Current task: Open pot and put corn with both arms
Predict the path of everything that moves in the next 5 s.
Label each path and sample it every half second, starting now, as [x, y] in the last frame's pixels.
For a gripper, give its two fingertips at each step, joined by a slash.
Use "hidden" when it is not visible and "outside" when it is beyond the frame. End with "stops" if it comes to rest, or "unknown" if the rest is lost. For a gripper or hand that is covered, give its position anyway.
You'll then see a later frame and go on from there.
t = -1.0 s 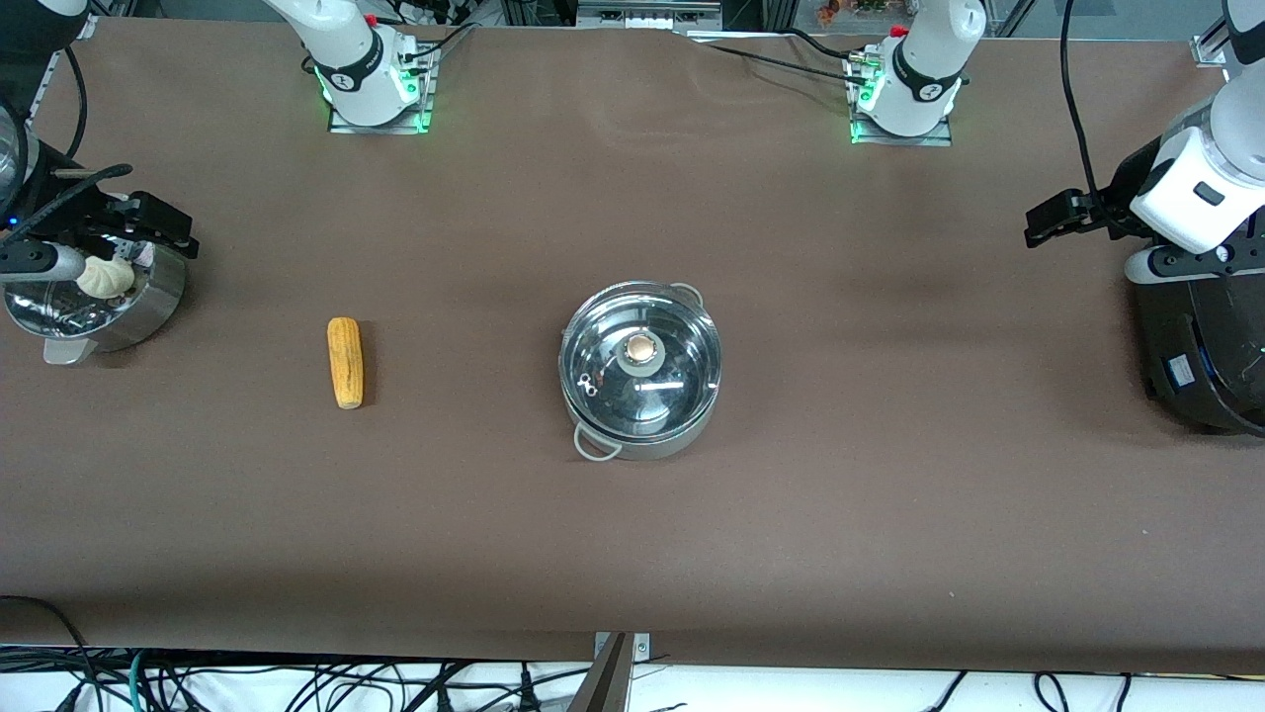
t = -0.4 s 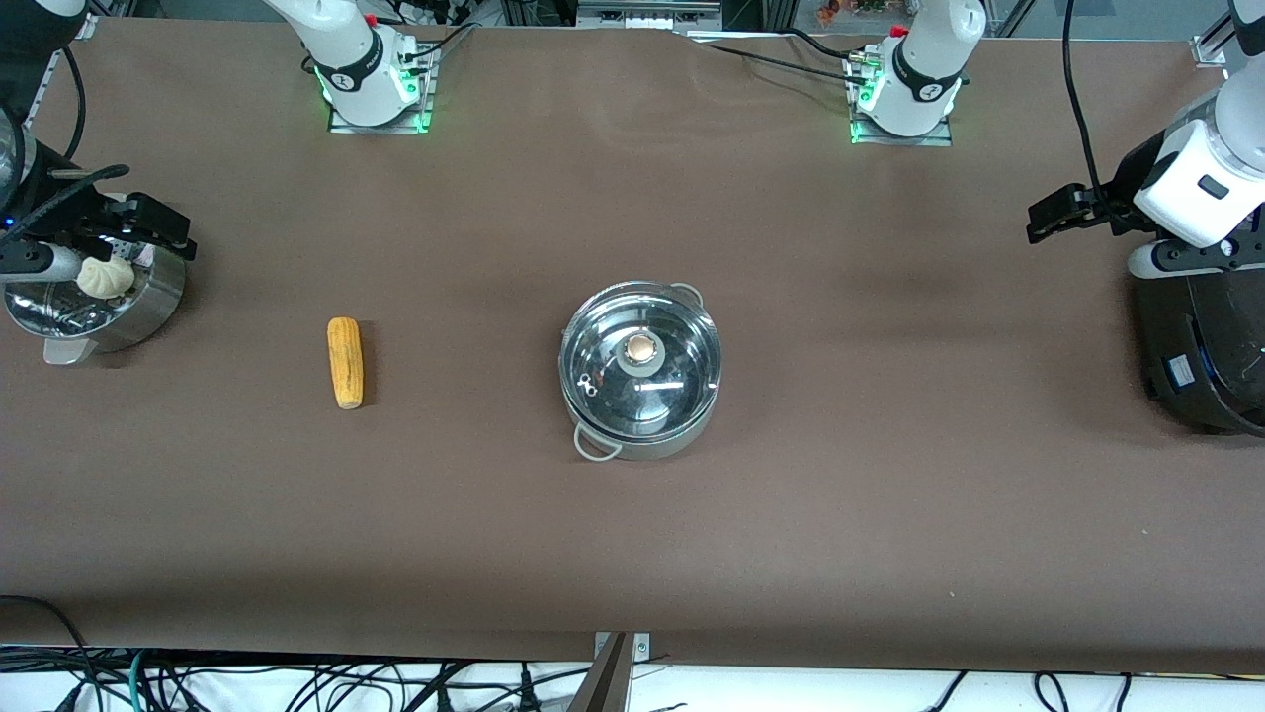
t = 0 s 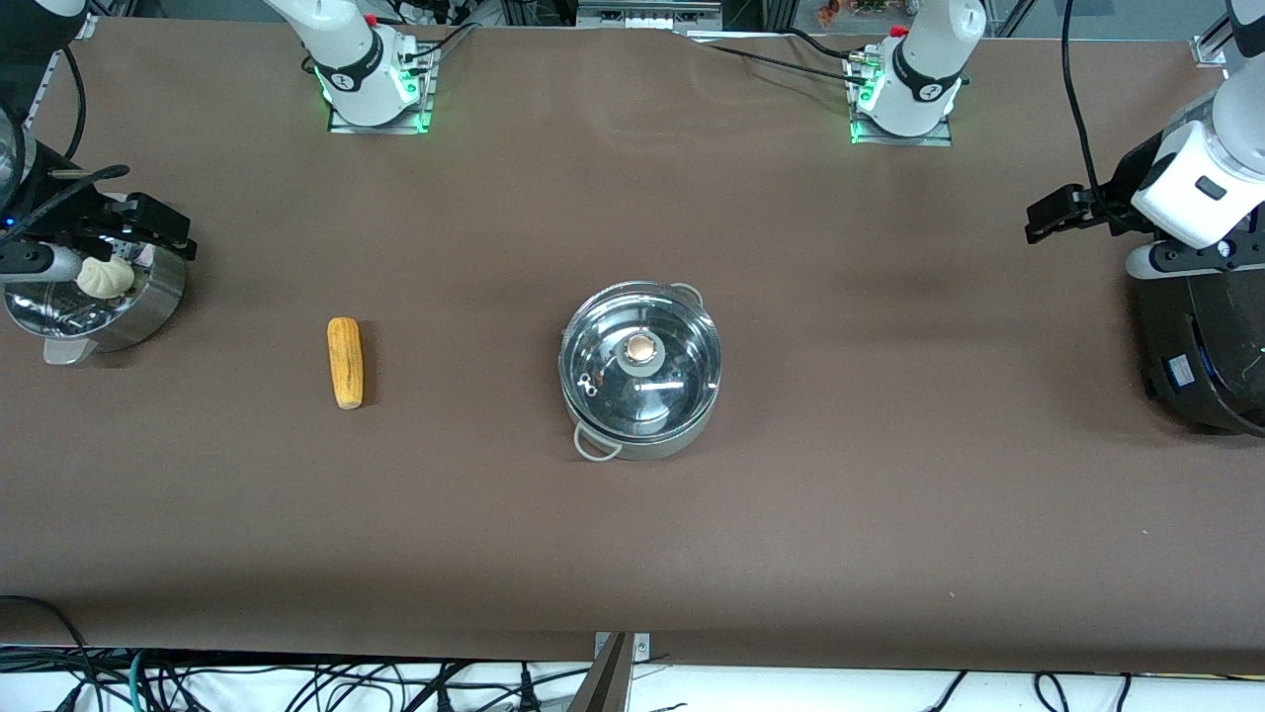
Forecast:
yellow corn cob: [346, 362] [346, 362] [346, 362] [346, 362] [346, 362] [345, 364] [343, 369] [342, 371] [340, 374] [428, 371] [517, 368]
glass pot lid with knob: [640, 360] [640, 360] [640, 360] [640, 360] [640, 360] [640, 360] [640, 360] [640, 360] [640, 360] [742, 349] [844, 337]
robot's left gripper: [1031, 235]/[1108, 228] [1024, 239]/[1101, 232] [1017, 241]/[1093, 234] [986, 251]/[1060, 242] [794, 287]/[862, 274] [628, 304]/[689, 291] [607, 350]/[665, 335] [610, 358]/[663, 344] [622, 355]/[652, 346] [652, 346]/[685, 336] [852, 336]/[888, 333]
robot's right gripper: [112, 255]/[190, 253] [113, 255]/[190, 254] [115, 255]/[191, 254] [215, 306]/[279, 304] [284, 342]/[339, 336] [317, 350]/[358, 344] [325, 359]/[349, 354] [326, 363]/[345, 359] [325, 360]/[344, 356] [306, 352]/[326, 348] [418, 337]/[438, 335]

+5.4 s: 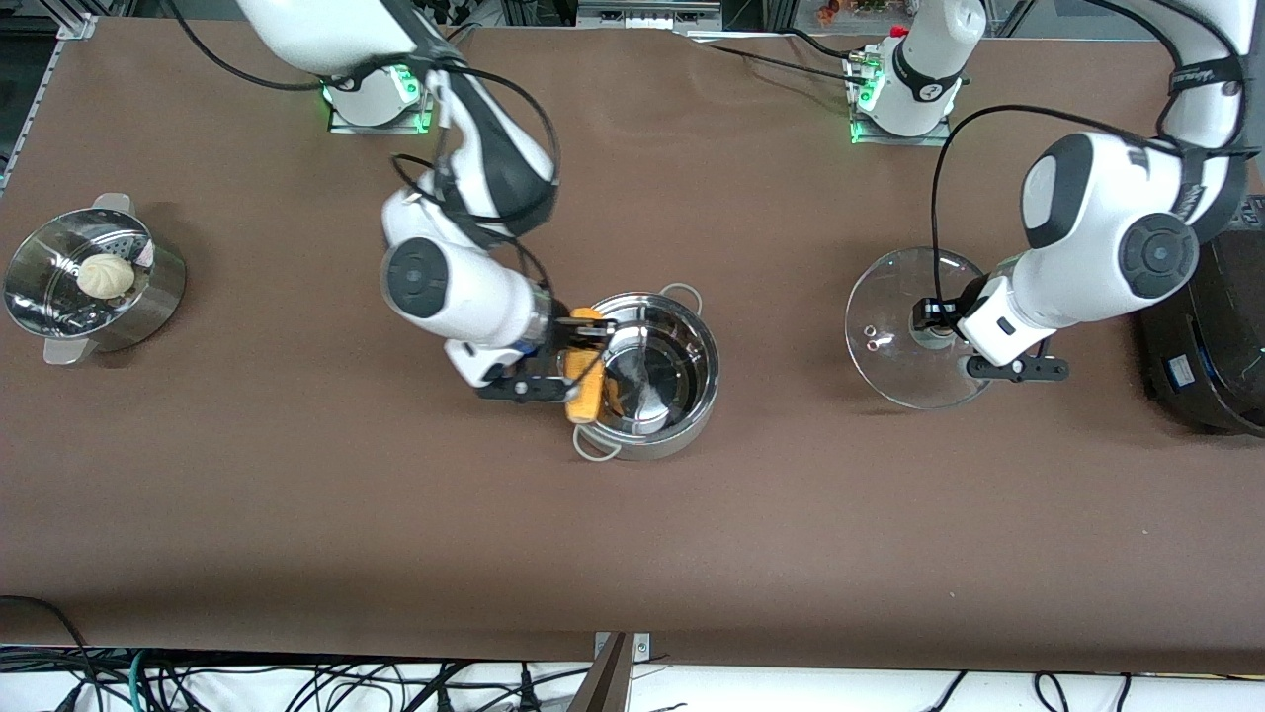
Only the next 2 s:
yellow corn cob: [585, 366] [624, 374] [662, 382] stops
glass pot lid with knob: [923, 328] [909, 332] [896, 336] stops
robot's left gripper: [918, 323]/[949, 324] [891, 324]/[918, 326] [898, 327]/[948, 332] [993, 284]/[1060, 290] [1045, 254]/[1125, 250]
robot's right gripper: [577, 346]/[598, 346] [637, 364]/[656, 366] [601, 355]/[654, 356] [447, 360]/[513, 364] [201, 330]/[276, 329]

